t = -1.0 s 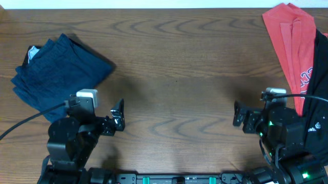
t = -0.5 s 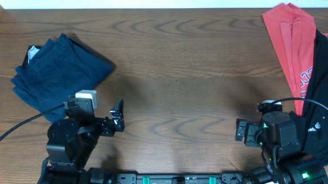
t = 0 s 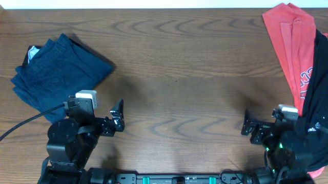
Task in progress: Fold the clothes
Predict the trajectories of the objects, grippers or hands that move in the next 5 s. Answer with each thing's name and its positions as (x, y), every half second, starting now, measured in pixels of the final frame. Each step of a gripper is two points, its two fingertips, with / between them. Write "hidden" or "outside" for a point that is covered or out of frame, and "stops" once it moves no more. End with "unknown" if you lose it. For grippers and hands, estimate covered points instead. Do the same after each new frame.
robot's left gripper: (93, 97)/(122, 100) (93, 97)/(123, 100) (93, 97)/(123, 100) (93, 97)/(123, 100) (91, 113)/(119, 114) (92, 101)/(119, 102) (94, 103)/(121, 104) stops
robot's right gripper: (247, 110)/(276, 114) (245, 98)/(276, 98) (240, 103)/(269, 101) stops

